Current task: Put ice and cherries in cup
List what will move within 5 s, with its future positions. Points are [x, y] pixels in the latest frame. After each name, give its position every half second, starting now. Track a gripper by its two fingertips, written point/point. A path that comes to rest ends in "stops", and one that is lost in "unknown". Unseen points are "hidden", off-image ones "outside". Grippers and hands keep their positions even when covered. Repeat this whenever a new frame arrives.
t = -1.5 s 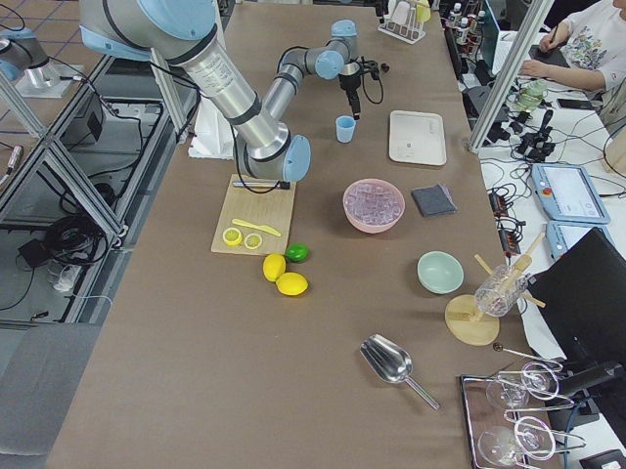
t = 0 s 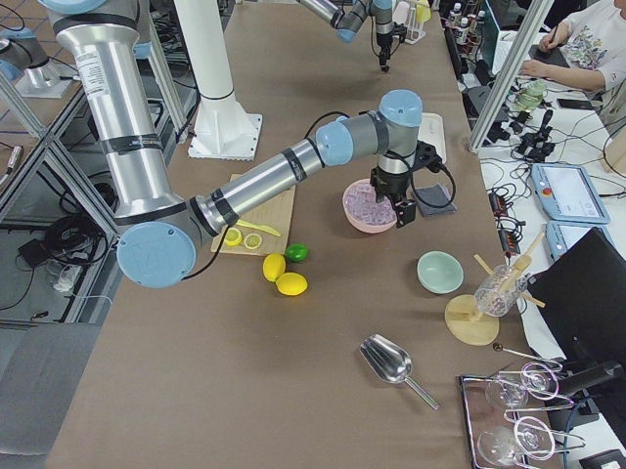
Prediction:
left gripper: [382, 70]/[387, 71] [382, 69]/[388, 70] [382, 69]/[388, 69] [377, 77]/[384, 77] [370, 87]/[378, 87] [364, 97]/[373, 97] [351, 110]/[358, 110] [343, 119]/[349, 119] [343, 122]/[347, 122] outside outside
right gripper: [399, 228]/[403, 225] [398, 229]/[403, 226] [397, 230]/[402, 227] [397, 247]/[402, 244] [396, 266]/[401, 264] [395, 286]/[401, 284] [397, 308]/[405, 308] [398, 322]/[407, 322] stops

